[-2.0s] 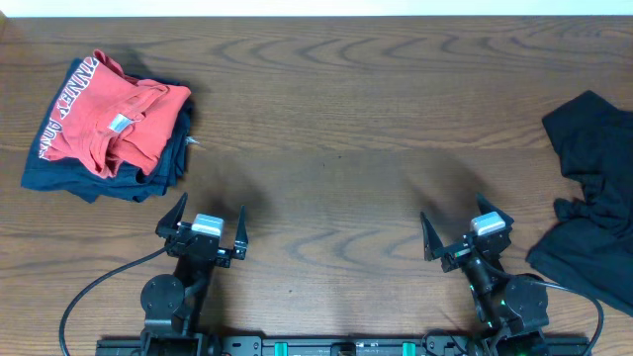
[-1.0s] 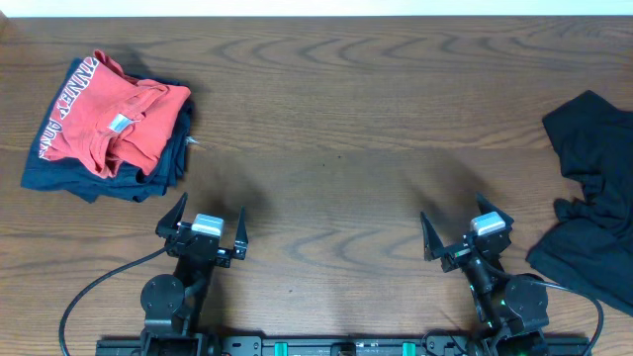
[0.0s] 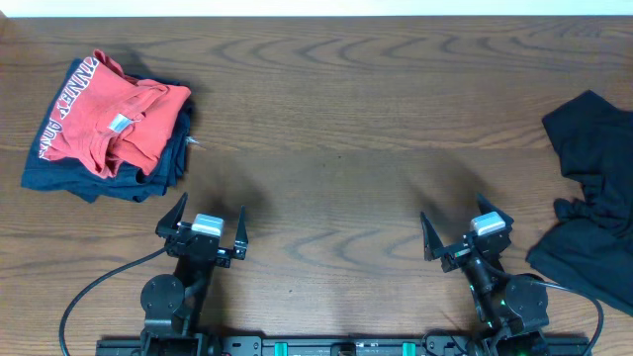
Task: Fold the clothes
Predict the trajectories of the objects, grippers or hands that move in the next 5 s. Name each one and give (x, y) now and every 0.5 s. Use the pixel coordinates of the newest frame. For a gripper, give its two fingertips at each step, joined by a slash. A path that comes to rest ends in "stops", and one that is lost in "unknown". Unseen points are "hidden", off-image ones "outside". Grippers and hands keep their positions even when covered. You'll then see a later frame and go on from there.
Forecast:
black t-shirt: (599, 206) (599, 206) (599, 206) (599, 206) (599, 206) (599, 206) (599, 206) (597, 208) (509, 173) (428, 166) (425, 166)
robot's left gripper: (188, 196)/(241, 207) (188, 195)/(241, 207) (183, 188)/(239, 201) (188, 139)/(245, 152) (197, 145)/(253, 158) (198, 146)/(253, 159) (199, 145)/(254, 158) (200, 145)/(254, 157) (168, 144)/(230, 154) (134, 148)/(205, 155) (180, 145)/(232, 153)
robot's right gripper: (422, 213)/(472, 195) (422, 213)/(472, 195) (432, 210)/(483, 197) (442, 150)/(489, 155) (523, 157)/(564, 189) (547, 112)/(587, 136) (540, 141)/(562, 151) (545, 145)/(545, 145) (358, 147)/(359, 147) (323, 159)/(349, 148) (528, 155)/(558, 181)

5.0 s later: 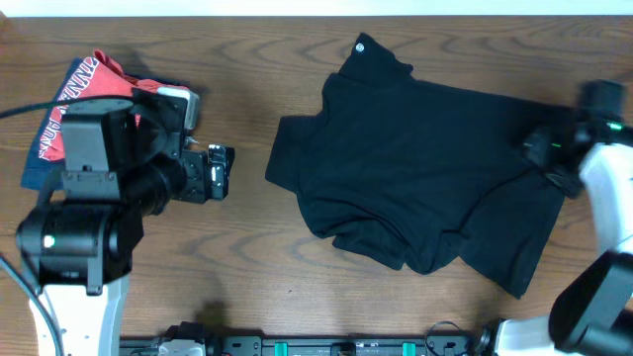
black t-shirt: (425, 166) (425, 166) (456, 170) (469, 172) (469, 172) (469, 172) (417, 174) (382, 173) (376, 172) (380, 170) (384, 169)
robot's left gripper: (180, 145)/(232, 153) (189, 139)/(240, 148) (190, 137)/(240, 146) (227, 150)/(272, 161) (319, 213)/(351, 226) (342, 205)/(366, 214) (308, 192)/(309, 192) (237, 176)/(240, 176) (243, 147)/(273, 146) (251, 144)/(283, 147) (251, 142)/(284, 146)
robot's right gripper: (528, 155)/(558, 181) (551, 175)/(570, 201) (609, 177)/(609, 177) outside (586, 101)/(607, 131) (574, 120)/(600, 149) (560, 134)/(586, 162) (515, 169)/(538, 189) (535, 138)/(558, 159) (520, 146)/(526, 152) (547, 76)/(555, 82)

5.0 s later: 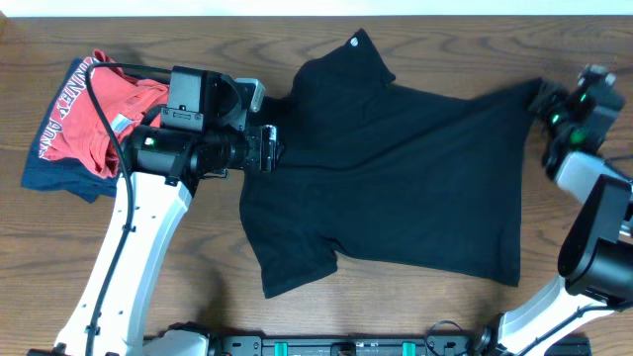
black t-shirt: (384, 169) (383, 169) (383, 169) (383, 169) (403, 172) (410, 174) stops
robot's left gripper: (251, 142)/(284, 146) (248, 142)/(282, 147) (231, 143)/(273, 154) (230, 148)/(272, 159) (230, 158)/(271, 168) (241, 200)/(280, 208) (282, 275)/(311, 286) (290, 291)/(314, 292) (305, 295)/(307, 295) (307, 265)/(308, 265) (306, 268)/(307, 268)
robot's right gripper: (547, 76)/(555, 82) (554, 92)/(579, 115) (530, 200)/(552, 222) (511, 228)/(518, 235) (567, 223)/(567, 223) (550, 209)/(569, 234) (530, 209)/(551, 238) (528, 211)/(549, 239) (529, 213)/(550, 241) (543, 258)/(561, 291) (558, 281)/(558, 281)

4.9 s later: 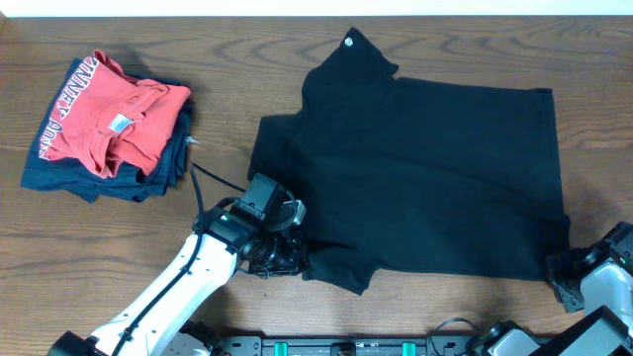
black t-shirt: (408, 173) (407, 172) (405, 160) (408, 149) (408, 145) (407, 145) (406, 146) (404, 146) (404, 146) (407, 165) (404, 168)
robot's left gripper: (306, 267)/(307, 267) (282, 268)/(283, 268) (276, 228)/(278, 228) (292, 176)/(293, 176) (283, 146)/(304, 152) (253, 187)/(290, 198) (284, 212)/(291, 214) (271, 202)/(272, 202) (270, 202)/(271, 202) (261, 219)/(264, 220) (251, 210)/(272, 215)
robot's right gripper: (558, 277)/(562, 287) (564, 272)/(564, 272) (582, 248)/(582, 248) (569, 195)/(569, 195) (549, 166)/(558, 184) (521, 211)/(537, 241) (518, 221)/(540, 251) (527, 231)/(549, 257) (536, 220)/(542, 227) (558, 244)/(562, 250) (543, 223)/(556, 243)

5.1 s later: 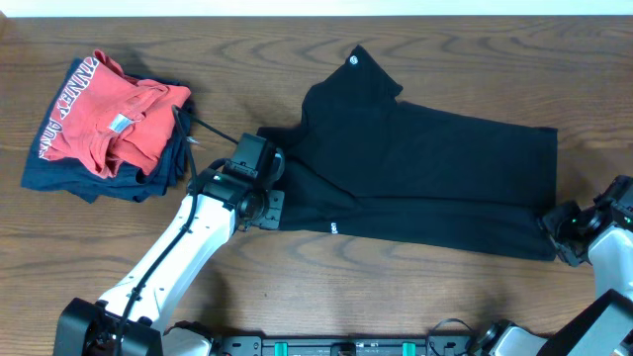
robot's left gripper: (256, 207)/(277, 211) (272, 205)/(293, 209) (290, 196)/(309, 202) (308, 201)/(327, 211) (322, 207)/(345, 221) (334, 206)/(336, 207) (336, 188)/(339, 190) (330, 157)/(356, 173) (314, 189)/(330, 198) (330, 191)/(349, 203) (345, 177)/(346, 177)
robot's right gripper: (544, 219)/(556, 238) (536, 210)/(536, 212) (541, 188)/(542, 192) (537, 178)/(542, 191) (524, 177)/(532, 193) (524, 180)/(533, 196) (527, 182)/(537, 198) (529, 184)/(539, 201) (523, 199)/(536, 218) stops

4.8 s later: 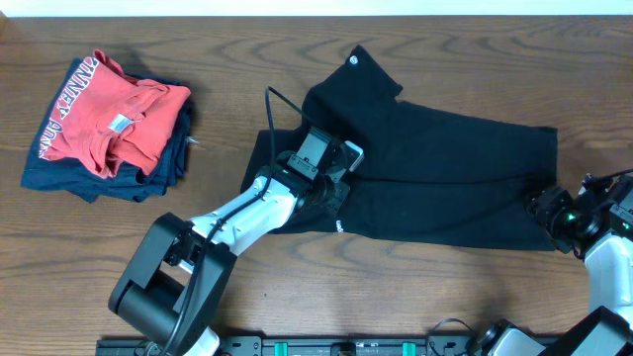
robot's left gripper: (343, 188)/(344, 188) (347, 157)/(351, 160) (322, 172)/(347, 189) (330, 186)/(331, 187) (335, 172)/(336, 172) (321, 173)/(323, 173) (323, 187)/(323, 188) (328, 170)/(328, 170) (318, 152)/(320, 153) (275, 185)/(296, 192) (276, 211)/(286, 213)
robot's right gripper: (525, 196)/(539, 216) (525, 196)/(540, 216) (525, 196)/(539, 216) (525, 196)/(539, 216) (525, 196)/(540, 217) (526, 197)/(540, 217) (526, 197)/(541, 217) (527, 196)/(541, 217) (527, 196)/(542, 216) (525, 206)/(541, 228) (527, 211)/(545, 235)

